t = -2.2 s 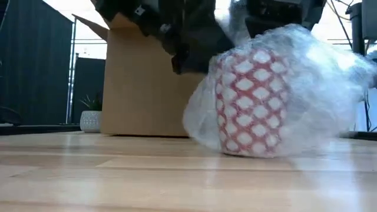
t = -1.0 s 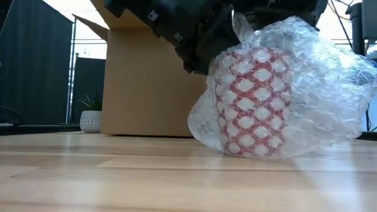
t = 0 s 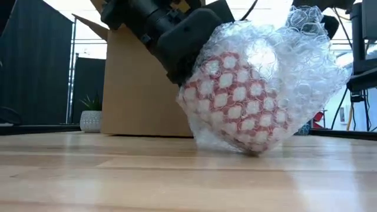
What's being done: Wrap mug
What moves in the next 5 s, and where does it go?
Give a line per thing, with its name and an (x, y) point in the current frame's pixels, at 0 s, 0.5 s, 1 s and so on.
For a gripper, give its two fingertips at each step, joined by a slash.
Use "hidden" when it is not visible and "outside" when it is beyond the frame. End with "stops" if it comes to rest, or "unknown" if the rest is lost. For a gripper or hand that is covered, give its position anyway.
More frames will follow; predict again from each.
red and white patterned mug: (239, 103) (242, 103) (247, 105) (242, 102) (226, 100) (214, 101) (206, 104) (208, 103) (209, 102) (211, 102) (213, 101)
bubble wrap sheet: (264, 82) (266, 82) (272, 86) (263, 78) (243, 75) (231, 79) (226, 85) (228, 87) (231, 85) (233, 85) (236, 86)
left gripper: (234, 104)/(244, 97) (237, 104)/(246, 97) (242, 97)/(251, 90) (235, 92)/(245, 85) (220, 82)/(230, 76) (211, 75)/(220, 69) (207, 72)/(216, 66) (190, 53)/(203, 47) (190, 29)/(200, 24) (187, 56)/(199, 45) (207, 49)/(224, 34)
right gripper: (286, 41)/(306, 47) (272, 46)/(303, 49) (277, 64)/(292, 72) (275, 62)/(287, 70) (260, 71)/(268, 81) (249, 85)/(256, 95) (248, 96)/(254, 105) (251, 100)/(257, 109) (252, 102)/(258, 110) (254, 103)/(260, 112) (257, 105)/(263, 114)

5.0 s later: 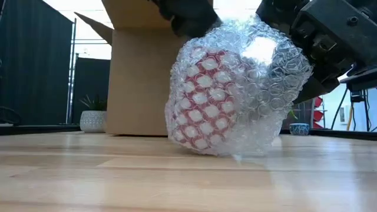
red and white patterned mug: (213, 101) (207, 103) (197, 105) (199, 105) (201, 104) stops
bubble wrap sheet: (236, 86) (228, 87) (217, 87) (220, 86) (225, 86) (225, 84) stops
left gripper: (207, 49)/(224, 34) (194, 71)/(211, 62) (193, 85)/(205, 80) (196, 87)/(207, 82) (200, 81)/(210, 76) (194, 59)/(205, 53) (185, 32)/(197, 26) (181, 32)/(193, 24) (183, 70)/(194, 61) (183, 47)/(194, 39) (181, 38)/(193, 30)
right gripper: (257, 105)/(263, 114) (249, 102)/(255, 111) (238, 98)/(244, 106) (242, 95)/(248, 104) (248, 95)/(254, 104) (249, 97)/(255, 106) (248, 98)/(254, 107) stops

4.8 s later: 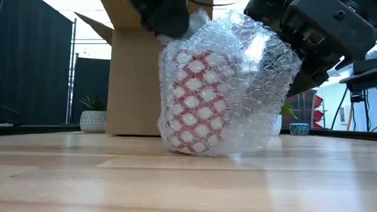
bubble wrap sheet: (226, 83) (225, 82) (227, 87) (227, 90) (231, 92) (238, 91) (241, 91) (242, 90) (235, 83) stops
left gripper: (179, 44)/(190, 36) (185, 31)/(199, 21) (184, 62)/(198, 55) (197, 86)/(208, 82) (203, 101)/(213, 97) (206, 96)/(217, 92) (207, 94)/(218, 91) (207, 94)/(219, 91) (200, 67)/(213, 61) (191, 39)/(203, 33) (190, 52)/(203, 44)
right gripper: (249, 100)/(254, 109) (249, 100)/(254, 108) (249, 100)/(255, 108) (249, 99)/(255, 107) (253, 98)/(259, 107) (262, 99)/(267, 108) (266, 100)/(272, 109) (269, 100)/(274, 109) (259, 102)/(265, 111) stops

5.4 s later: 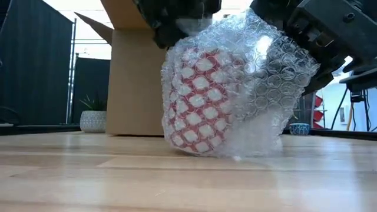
bubble wrap sheet: (234, 85) (234, 87) (233, 90) (237, 90) (233, 89) (232, 90) (232, 91) (231, 88) (230, 86) (228, 83) (225, 83)
left gripper: (188, 62)/(203, 53) (194, 76)/(208, 69) (200, 90)/(212, 85) (204, 93)/(216, 88) (199, 82)/(212, 78) (198, 80)/(211, 76) (199, 82)/(212, 78) (196, 64)/(209, 58) (192, 52)/(210, 41) (197, 49)/(210, 41) (202, 52)/(212, 47)
right gripper: (258, 103)/(264, 112) (258, 100)/(264, 109) (258, 97)/(264, 105) (263, 96)/(269, 105) (260, 98)/(266, 106) (259, 98)/(264, 107) (259, 99)/(265, 108) (259, 100)/(265, 109) (259, 101)/(265, 110) (258, 101)/(264, 110) (255, 101)/(261, 110)

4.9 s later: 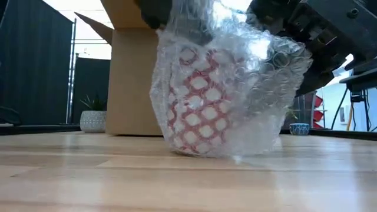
bubble wrap sheet: (226, 81) (222, 90) (221, 97) (223, 92) (225, 86) (226, 83) (226, 85) (227, 90) (226, 89) (228, 89) (231, 90)
left gripper: (201, 46)/(211, 41) (202, 68)/(211, 60) (199, 73)/(207, 60) (201, 50)/(211, 42) (203, 28)/(215, 23) (197, 35)/(210, 30) (195, 52)/(208, 47) (197, 71)/(210, 65) (190, 51)/(204, 45) (194, 48)/(207, 41) (201, 49)/(213, 42)
right gripper: (258, 101)/(264, 110) (250, 99)/(255, 108) (250, 97)/(256, 106) (253, 98)/(259, 107) (256, 99)/(262, 108) (257, 100)/(263, 108) (256, 99)/(262, 108) (256, 98)/(262, 107) (257, 99)/(263, 108) stops

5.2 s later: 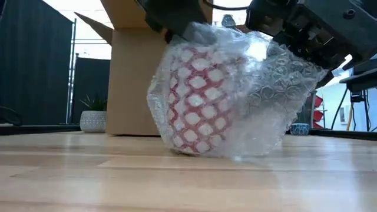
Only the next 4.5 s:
bubble wrap sheet: (232, 91) (230, 92) (228, 94) stops
left gripper: (203, 49)/(216, 42) (203, 53)/(216, 44) (195, 62)/(210, 55) (191, 72)/(206, 67) (193, 80)/(207, 75) (194, 87)/(207, 82) stops
right gripper: (259, 100)/(265, 109) (253, 101)/(259, 110) (251, 101)/(257, 110) (250, 100)/(256, 109) (249, 98)/(254, 107) (248, 97)/(254, 106) (249, 98)/(255, 107) stops

